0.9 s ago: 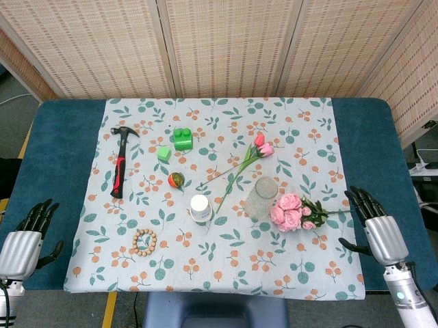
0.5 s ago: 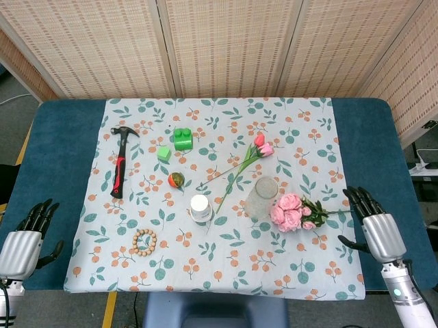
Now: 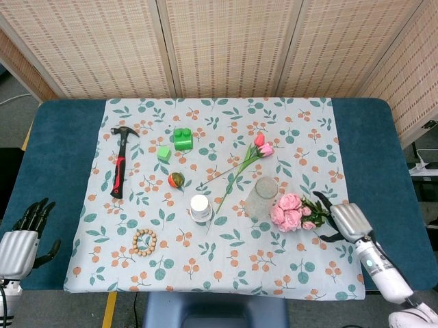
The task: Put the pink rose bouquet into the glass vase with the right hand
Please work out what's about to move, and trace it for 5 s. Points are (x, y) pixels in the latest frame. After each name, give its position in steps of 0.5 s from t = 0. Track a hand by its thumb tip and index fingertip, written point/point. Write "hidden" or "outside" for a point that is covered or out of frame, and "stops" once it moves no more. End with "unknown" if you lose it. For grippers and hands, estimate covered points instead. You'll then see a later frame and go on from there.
pink rose bouquet: (300, 213) (299, 213) (298, 210) (300, 195) (282, 188) (268, 179) (261, 183) (262, 184) (269, 181) (274, 177) (270, 185)
right robot hand: (320, 237)/(313, 192) (298, 230)/(286, 192) (296, 223)/(287, 193) (306, 211)/(299, 174) (294, 204)/(287, 160) (280, 195)/(276, 148) (274, 199)/(270, 152) (274, 201)/(270, 153) (280, 197)/(277, 152) (282, 191)/(283, 152) (289, 197)/(279, 154)

